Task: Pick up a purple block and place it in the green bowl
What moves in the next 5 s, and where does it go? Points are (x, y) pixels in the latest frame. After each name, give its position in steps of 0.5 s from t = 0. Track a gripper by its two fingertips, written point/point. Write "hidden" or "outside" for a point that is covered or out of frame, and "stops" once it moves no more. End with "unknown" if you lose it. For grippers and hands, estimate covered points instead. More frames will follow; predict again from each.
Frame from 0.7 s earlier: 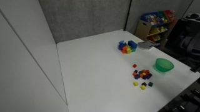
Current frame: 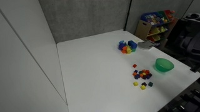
purple block: (138, 76) (138, 76) (138, 76) (138, 76) (138, 76) (138, 76) (138, 76) (138, 76) (138, 76) (138, 76) (142, 74)
gripper: outside outside outside/(199, 28) (181, 35)/(176, 38) (172, 42)/(165, 46) (164, 48)/(158, 52) (154, 57)/(148, 61) (149, 65)/(142, 69) (147, 71)/(140, 74) (144, 73)/(137, 77) (141, 75)/(137, 77)

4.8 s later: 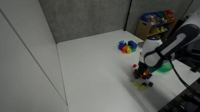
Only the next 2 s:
purple block: (138, 76) (148, 71) (158, 67) (168, 63) (163, 68)
gripper: (142, 75)/(137, 77) (140, 75)/(138, 76) (153, 68)/(150, 69) (172, 63)/(169, 63) (178, 61)/(170, 62)

